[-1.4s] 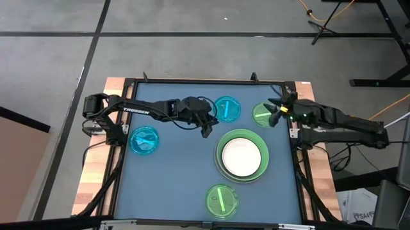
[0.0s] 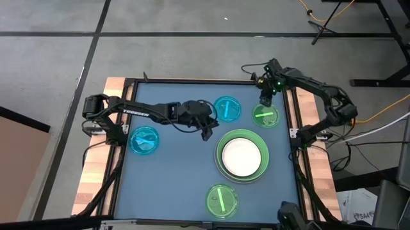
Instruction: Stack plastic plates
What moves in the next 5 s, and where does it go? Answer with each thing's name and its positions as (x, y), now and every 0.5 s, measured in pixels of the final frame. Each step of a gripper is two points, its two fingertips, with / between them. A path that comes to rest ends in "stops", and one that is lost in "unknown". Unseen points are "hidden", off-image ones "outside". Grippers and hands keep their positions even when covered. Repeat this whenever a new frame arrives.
small translucent green plate: (265, 115) (265, 115) (265, 115) (265, 115) (264, 115) (262, 115) (261, 115) (259, 112) (257, 107) (255, 114) (252, 120)
robot's right gripper: (260, 98)/(261, 93) (259, 102)/(260, 98) (259, 102)/(260, 98) (260, 107)/(260, 102) (260, 105)/(260, 104) (260, 105)/(260, 105) (259, 103)/(259, 103) (259, 99)/(259, 99) (258, 93)/(258, 93) (258, 88)/(258, 88) (253, 95)/(253, 95)

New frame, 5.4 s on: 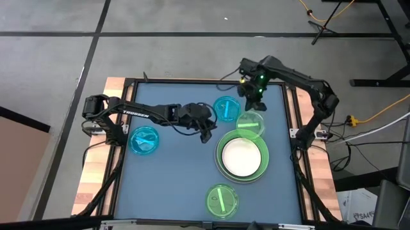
small translucent green plate: (250, 125) (249, 145) (247, 157) (246, 162) (243, 157) (241, 153) (241, 152) (241, 154) stops
robot's left gripper: (216, 125)/(217, 127) (212, 136)/(212, 139) (205, 149)/(205, 152) (204, 153)/(204, 156) (204, 151)/(205, 154) (204, 151)/(205, 154) (204, 151)/(205, 154) (204, 151)/(205, 154) (204, 151)/(205, 154) (205, 146)/(205, 148) (195, 132)/(195, 134)
robot's right gripper: (247, 110)/(247, 110) (241, 129)/(241, 129) (239, 146)/(239, 146) (238, 152)/(238, 152) (234, 143)/(234, 143) (233, 141)/(233, 141) (233, 139)/(233, 139) (233, 140)/(231, 138) (234, 140)/(232, 138) (238, 134)/(237, 132) (248, 129)/(247, 127)

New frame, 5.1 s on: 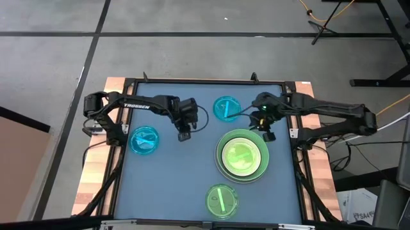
small translucent blue plate: (144, 140) (144, 140) (144, 140) (144, 140) (144, 140) (144, 141) (146, 141) (147, 141) (158, 143) (177, 139) (201, 136)
robot's left gripper: (190, 130)/(191, 133) (168, 128)/(168, 131) (159, 126)/(158, 129) (150, 129)/(149, 132) (151, 125)/(151, 128) (147, 128)/(147, 131) (148, 129)/(147, 131) (148, 130)/(148, 130) (158, 130)/(158, 130) (172, 126)/(172, 126) (188, 126)/(188, 126)
robot's right gripper: (250, 129)/(250, 127) (250, 130)/(250, 128) (250, 131)/(249, 129) (250, 131)/(249, 129) (248, 130)/(248, 128) (248, 130)/(248, 128) (248, 130)/(248, 128) (248, 130)/(248, 128) (248, 130)/(248, 128) (248, 128)/(248, 126) (249, 120)/(250, 118)

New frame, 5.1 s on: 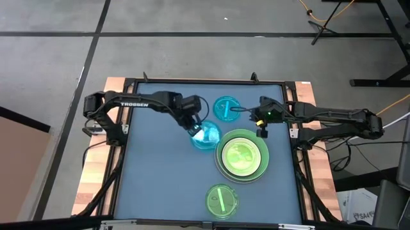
small translucent blue plate: (206, 135) (224, 135) (235, 146) (242, 152) (243, 153) (243, 153) (242, 155) stops
robot's left gripper: (193, 128)/(193, 128) (208, 132)/(208, 132) (218, 145)/(218, 145) (227, 151)/(227, 151) (228, 152)/(228, 152) (227, 153)/(227, 153) stops
robot's right gripper: (250, 119)/(250, 117) (250, 113)/(251, 111) (250, 110)/(251, 108) stops

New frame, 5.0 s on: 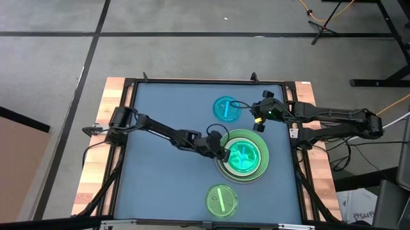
robot's left gripper: (226, 154)/(229, 155) (227, 150)/(229, 151) (228, 139)/(229, 142) stops
robot's right gripper: (250, 109)/(251, 107) (247, 107)/(248, 104) (248, 99)/(252, 93) (245, 96)/(249, 93) (240, 101)/(244, 99) (239, 104)/(243, 101) (237, 106)/(241, 104) (234, 110)/(238, 107) (233, 110)/(237, 107) stops

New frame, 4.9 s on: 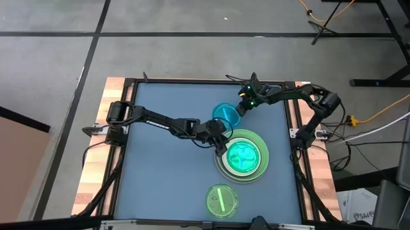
small translucent blue plate: (226, 116) (226, 118) (225, 112) (225, 111) (230, 115) (234, 128) (238, 142) (242, 157) stops
robot's left gripper: (228, 139)/(229, 142) (228, 144)/(229, 146) (222, 151)/(222, 154) (220, 155)/(220, 157) (212, 146)/(213, 149) (203, 149)/(204, 152) stops
robot's right gripper: (235, 109)/(235, 109) (234, 108)/(234, 108) (231, 102)/(231, 102) (231, 93)/(231, 93) (235, 99)/(235, 99) (232, 127)/(232, 127) (234, 143)/(234, 143) (235, 140)/(235, 140) stops

